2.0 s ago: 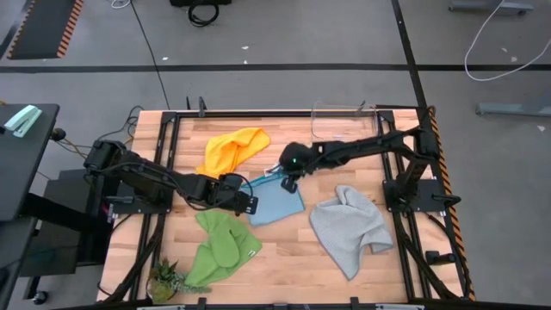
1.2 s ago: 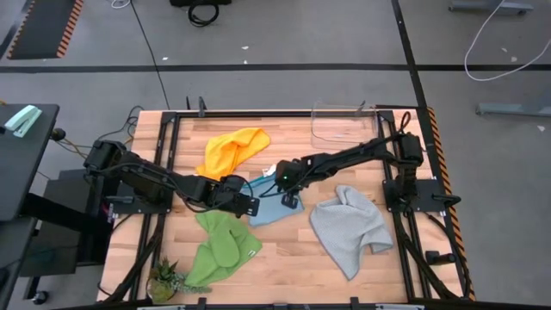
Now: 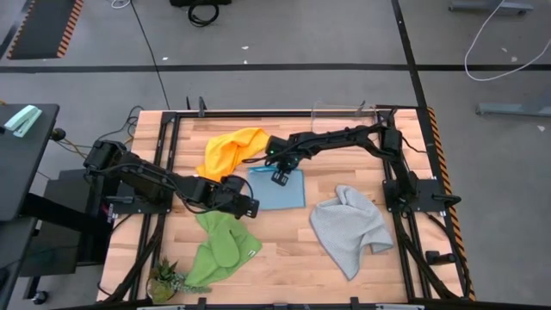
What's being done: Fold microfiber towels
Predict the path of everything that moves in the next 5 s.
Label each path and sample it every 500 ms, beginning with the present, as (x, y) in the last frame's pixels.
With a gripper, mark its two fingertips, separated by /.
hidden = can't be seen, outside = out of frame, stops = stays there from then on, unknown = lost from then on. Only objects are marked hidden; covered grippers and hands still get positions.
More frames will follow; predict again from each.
light blue towel: (276, 188) (277, 187) (277, 187) (277, 187) (277, 187) (277, 187) (277, 187) (278, 187) (282, 187) (290, 187) (300, 179)
robot's left gripper: (248, 201)/(253, 203) (239, 187)/(244, 188) (241, 182)/(245, 183) (243, 179)/(244, 179) (244, 184)/(248, 183) (245, 186)/(252, 185) (246, 189)/(254, 189) (253, 188)/(261, 188) (259, 186)/(267, 186) (268, 184)/(270, 184) (290, 170)/(290, 170)
robot's right gripper: (282, 169)/(282, 169) (280, 162)/(281, 162) (302, 159)/(303, 157) (339, 163)/(340, 161) (346, 172)/(346, 171) (344, 177)/(345, 175) (346, 182)/(346, 180) stops

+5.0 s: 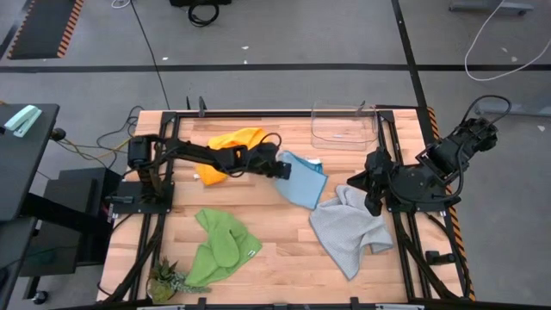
light blue towel: (300, 179) (312, 162) (321, 141) (331, 121) (337, 109) (334, 114) (326, 101) (320, 97) (317, 99) stops
robot's left gripper: (290, 170)/(290, 170) (317, 154)/(317, 154) (339, 115)/(340, 115) (339, 97)/(339, 97) (341, 97)/(342, 96) (337, 100)/(337, 100) (326, 85)/(326, 85) (321, 81)/(321, 81) (320, 83)/(320, 83) stops
robot's right gripper: (347, 183)/(348, 181) (348, 180)/(348, 178) (360, 163)/(361, 162) (364, 150)/(364, 150) (373, 129)/(373, 129) (363, 125)/(363, 125) (364, 119)/(364, 119) (362, 115)/(362, 115) (352, 119)/(352, 119) (341, 138)/(341, 138) (378, 144)/(378, 144)

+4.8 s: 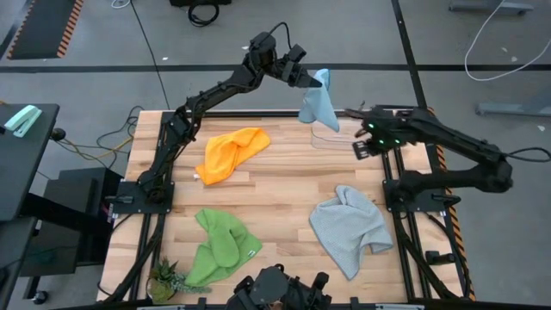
light blue towel: (319, 102) (319, 103) (320, 105) (320, 106) (319, 108) (312, 107) (310, 106) (316, 107) (314, 112) (304, 120) (294, 127)
clear plastic container: (344, 126) (344, 126) (344, 126) (343, 126) (339, 126) (320, 126) (307, 126) (304, 126) (302, 126) (295, 125) (291, 125)
robot's left gripper: (321, 86)/(321, 86) (321, 87)/(321, 87) (323, 92)/(323, 92) (323, 93)/(323, 93) (319, 89)/(319, 89) (313, 83)/(312, 83) (312, 86)/(312, 86) (327, 95)/(327, 95) (323, 101)/(323, 101) (299, 123)/(299, 123) (290, 117)/(290, 117)
robot's right gripper: (368, 151)/(368, 151) (384, 147)/(384, 147) (380, 154)/(380, 154) (380, 145)/(380, 145) (375, 138)/(375, 138) (355, 135)/(355, 135) (336, 137)/(336, 137) (333, 125)/(333, 125) (331, 127)/(331, 127) (326, 136)/(326, 136) (328, 138)/(328, 138)

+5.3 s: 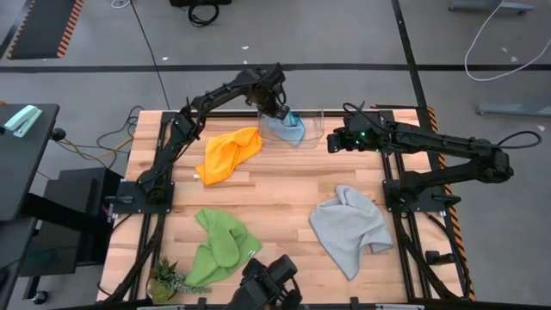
robot's left gripper: (274, 117)/(274, 117) (271, 115)/(273, 116) (271, 109)/(275, 111) (263, 101)/(265, 104) (247, 111)/(248, 113) (237, 98)/(238, 100) (236, 91)/(237, 92) (237, 90)/(238, 91) (239, 87)/(240, 89) (241, 81)/(242, 82) (239, 80)/(239, 81)
robot's right gripper: (328, 138)/(328, 138) (328, 138)/(328, 138) (327, 141)/(328, 141) (316, 131)/(316, 131) (304, 120)/(304, 120) (293, 121)/(293, 121) (291, 129)/(291, 129) (289, 119)/(289, 119) (294, 118)/(294, 118) (290, 128)/(290, 128) (301, 132)/(301, 132)

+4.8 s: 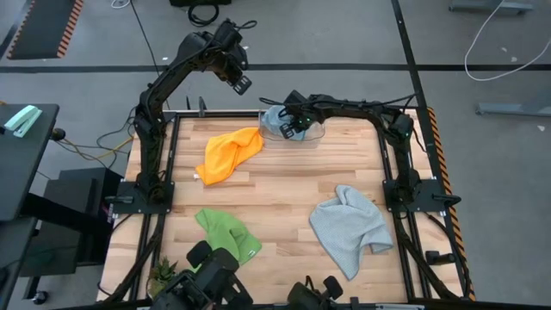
light blue towel: (284, 123) (288, 125) (295, 143) stops
clear plastic container: (292, 125) (297, 127) (301, 142) stops
robot's left gripper: (239, 80)/(240, 81) (240, 79)/(240, 80) (240, 79)/(240, 80) (240, 77)/(241, 77) (241, 74)/(242, 75) (239, 72)/(240, 72) (241, 69)/(242, 69) stops
robot's right gripper: (296, 128)/(296, 128) (305, 139)/(305, 139) (310, 156)/(310, 156) (288, 133)/(288, 133) (288, 134)/(288, 134) (284, 146)/(284, 146) (288, 130)/(288, 130) (293, 141)/(293, 141) (305, 152)/(305, 152) (311, 155)/(311, 155) (320, 161)/(320, 161)

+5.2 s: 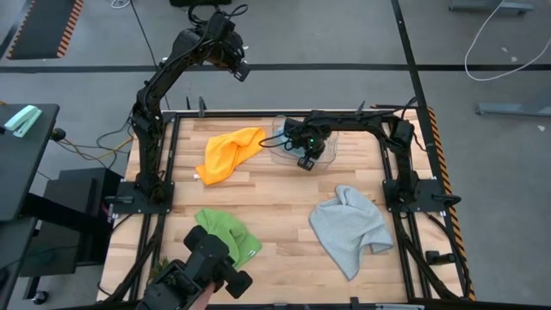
light blue towel: (297, 143) (298, 144) (298, 146) (299, 148) (300, 150) (301, 152) (301, 152) (301, 152) (301, 155) (301, 158) (301, 159)
robot's left gripper: (239, 65)/(240, 66) (238, 64)/(239, 65) (238, 64)/(239, 65) (238, 64)/(239, 65) (240, 81)/(241, 82) (259, 117)/(259, 118) (270, 122)/(271, 122) (272, 128)/(275, 130) (274, 127)/(276, 128) (276, 123)/(276, 123) (277, 123)/(277, 123)
robot's right gripper: (315, 157)/(315, 157) (309, 155)/(309, 155) (318, 166)/(318, 166) (303, 156)/(303, 156) (314, 161)/(314, 161) (316, 159)/(316, 159) (316, 159)/(316, 159) (315, 159)/(315, 159) (314, 159)/(314, 159) (320, 164)/(320, 164) (320, 165)/(320, 165)

